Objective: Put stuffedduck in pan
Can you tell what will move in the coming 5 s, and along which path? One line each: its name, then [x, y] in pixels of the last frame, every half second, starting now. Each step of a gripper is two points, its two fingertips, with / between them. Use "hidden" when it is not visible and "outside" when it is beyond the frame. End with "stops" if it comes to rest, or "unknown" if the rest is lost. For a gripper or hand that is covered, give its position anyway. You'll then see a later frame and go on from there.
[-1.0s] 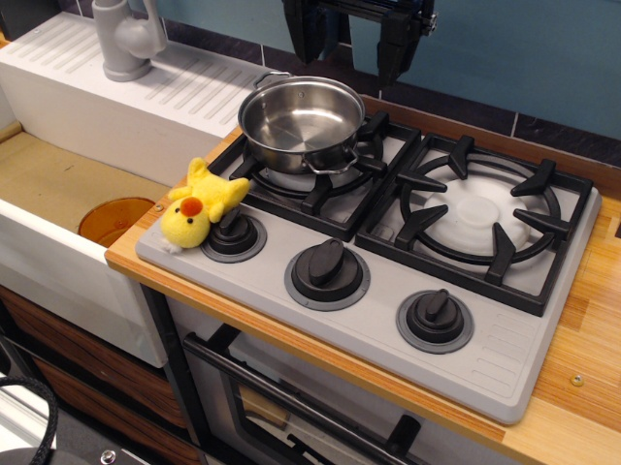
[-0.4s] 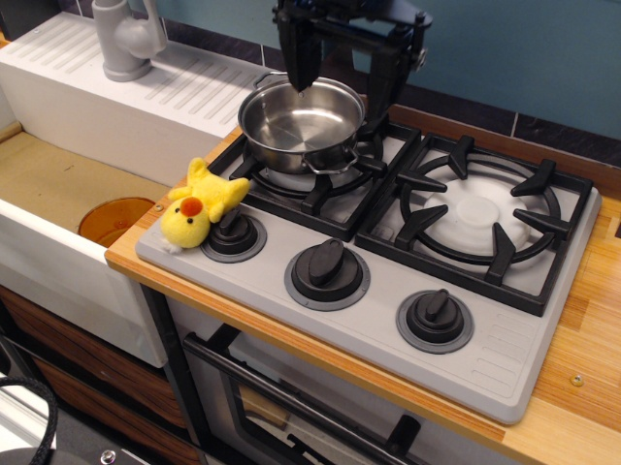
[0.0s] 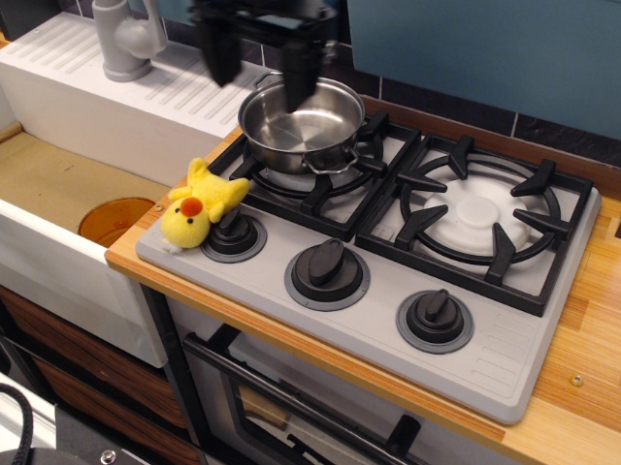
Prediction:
yellow stuffed duck: [200, 206] [200, 206] [200, 206] [200, 207] [202, 208] [206, 206] [212, 201] [213, 201] [213, 203] [214, 165] [219, 99]
black robot gripper: [222, 84]/[294, 109] [196, 103]/[259, 134] [168, 122]/[225, 155] [156, 143]/[212, 178] [163, 166]/[217, 197] [169, 173]/[225, 202] [178, 176]/[232, 203] [189, 184]/[232, 205] [201, 188]/[230, 204] [208, 149]/[233, 163] [215, 83]/[239, 96]

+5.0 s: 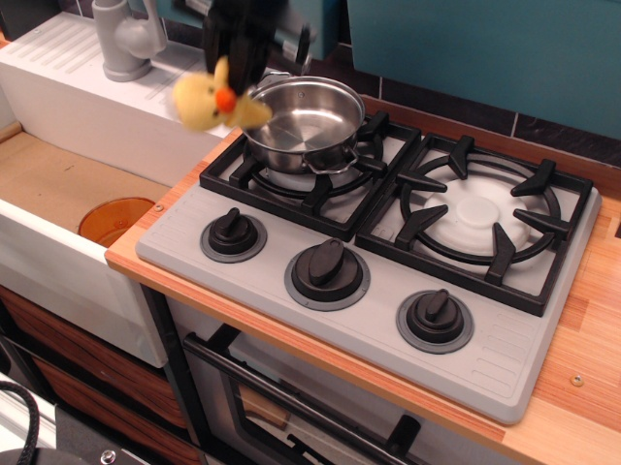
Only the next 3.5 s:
yellow stuffed duck: [219, 99] [252, 46] [287, 46] [293, 81] [286, 114] stops
black robot gripper: [215, 83]/[239, 96] [256, 28]/[274, 41] [296, 32]/[310, 41] [283, 32]/[327, 54] [278, 42]/[343, 75] [295, 36]/[363, 71] [312, 38]/[381, 71] [323, 26]/[393, 57]

